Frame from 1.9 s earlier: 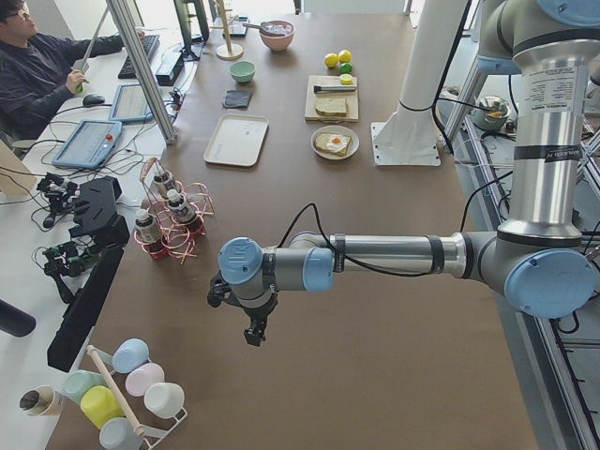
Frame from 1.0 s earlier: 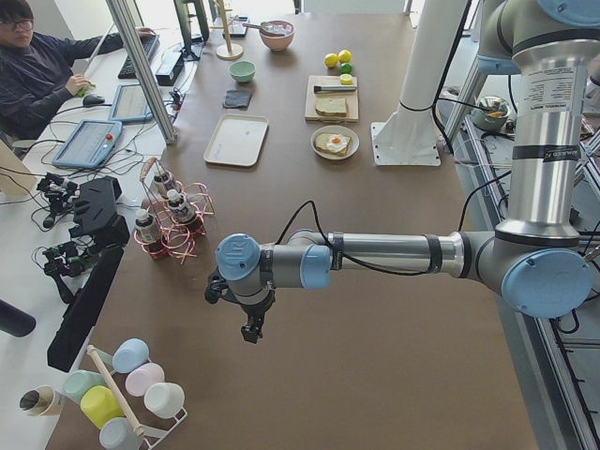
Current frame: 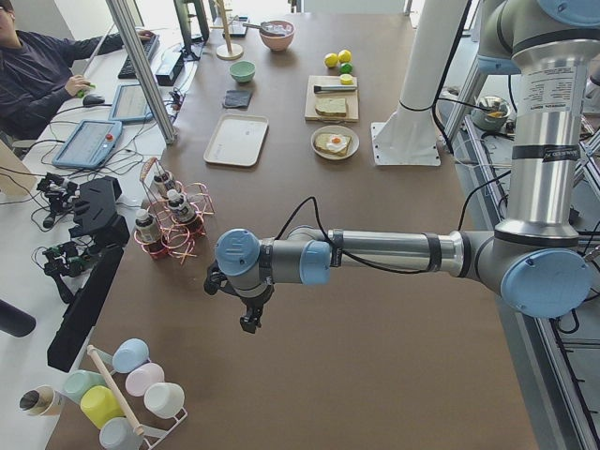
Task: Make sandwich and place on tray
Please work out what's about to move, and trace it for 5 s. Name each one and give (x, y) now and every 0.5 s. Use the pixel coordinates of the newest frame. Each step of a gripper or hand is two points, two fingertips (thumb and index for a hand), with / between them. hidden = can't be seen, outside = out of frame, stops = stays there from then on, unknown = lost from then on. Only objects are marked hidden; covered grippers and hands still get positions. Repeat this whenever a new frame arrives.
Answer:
robot's left gripper: (257, 324)/(270, 292) (241, 298)/(256, 269) (233, 260)/(246, 231) (240, 207)/(256, 182) (249, 174)/(263, 154) (269, 149)/(279, 129) (278, 139)/(287, 120) stops
robot's right gripper: (292, 14)/(289, 6) (293, 16)/(290, 8) (290, 22)/(287, 15) (291, 34)/(289, 27) (295, 48)/(297, 43) (310, 59)/(313, 54) (325, 80)/(329, 73) (335, 93)/(336, 88) (335, 99)/(335, 95) (338, 101)/(338, 97) (339, 102)/(339, 99)

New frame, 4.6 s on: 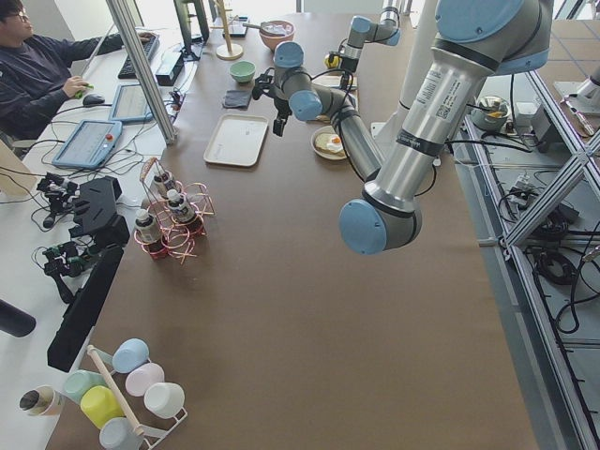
green-handled reacher stick: (97, 54) (97, 54) (97, 54) (96, 54) (88, 54) (81, 54) stops
hand on the right: (145, 39)/(156, 37) (145, 39)/(155, 37) (145, 39)/(155, 37) (144, 39)/(153, 36) (92, 31)/(91, 29) (51, 29)/(45, 28) (49, 46)/(48, 48) (47, 64)/(51, 67) (49, 74)/(55, 78) (53, 79)/(59, 81) (58, 83)/(64, 84)
robot's right gripper: (338, 101)/(338, 97) (339, 102)/(339, 99) (340, 103)/(340, 100) (340, 103)/(340, 102) (339, 98)/(339, 97) (338, 97)/(338, 97) (340, 112)/(341, 111) (348, 124)/(349, 124) (350, 128)/(350, 128) stops

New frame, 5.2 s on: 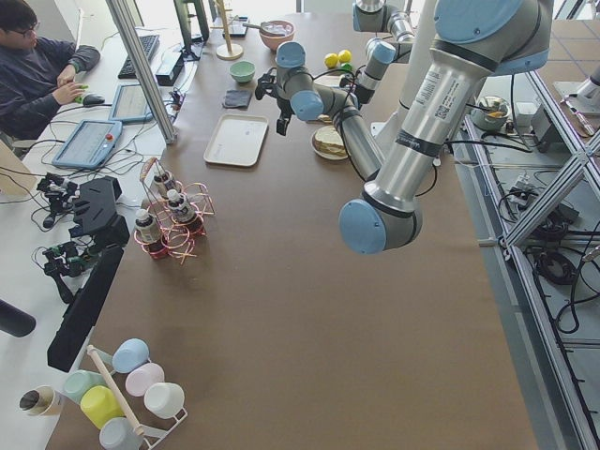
hand on the left: (77, 83)/(85, 90) (75, 76)/(82, 83) (74, 69)/(78, 76) (72, 62)/(75, 69) stops
hand on the right: (60, 84)/(66, 85) (62, 79)/(68, 82) (64, 74)/(70, 78) (66, 68)/(72, 74) stops
robot's left gripper: (282, 136)/(292, 116) (284, 136)/(292, 117) (291, 138)/(299, 118) (296, 143)/(303, 124) (300, 150)/(307, 131) (308, 158)/(315, 141) (314, 165)/(319, 148) (320, 165)/(322, 152) (329, 164)/(331, 153) stops
robot's right gripper: (344, 130)/(346, 127) (336, 123)/(342, 117) (311, 100)/(318, 92) (295, 73)/(300, 63) (291, 36)/(290, 26) (296, 5)/outside outside stops

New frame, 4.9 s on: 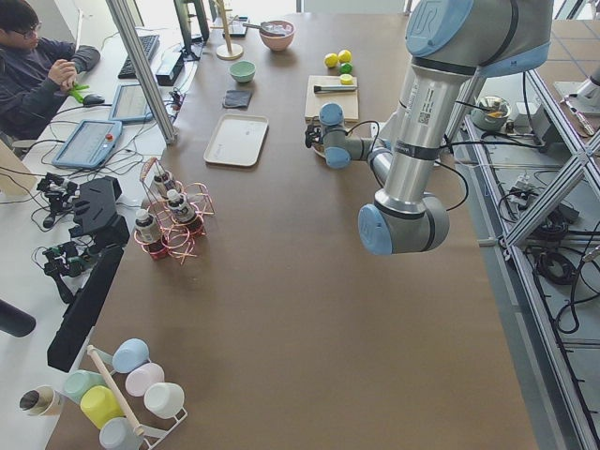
round white plate: (335, 143) (335, 143) (335, 143) (327, 140) (302, 134) (277, 128) (254, 124) (234, 125) (233, 130) stops
robot's left gripper: (333, 162)/(334, 156) (332, 163)/(333, 157) (333, 160)/(333, 160) (330, 159)/(330, 159) (313, 154)/(313, 153) (282, 145)/(282, 144) (251, 138)/(251, 138) (232, 142)/(232, 141) (229, 143)/(229, 142) (228, 145)/(230, 137) (234, 142)/(238, 123)

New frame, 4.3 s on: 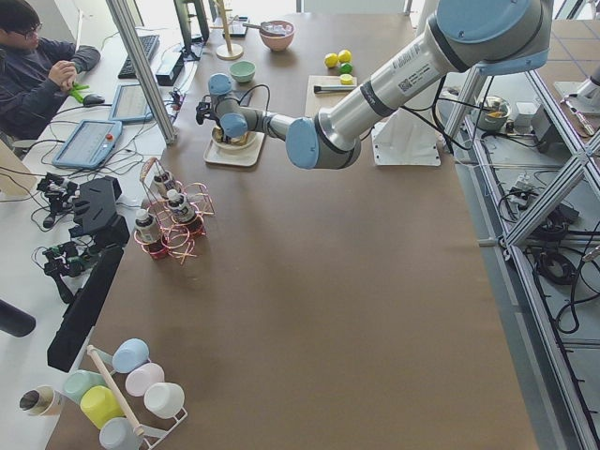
robot's left gripper: (229, 145)/(230, 140) (228, 143)/(231, 126) (248, 144)/(253, 123) (236, 165)/(247, 144) (209, 217)/(227, 193) (231, 315)/(248, 280) (268, 363)/(283, 326) (268, 354)/(281, 318) (267, 338)/(276, 303) stops

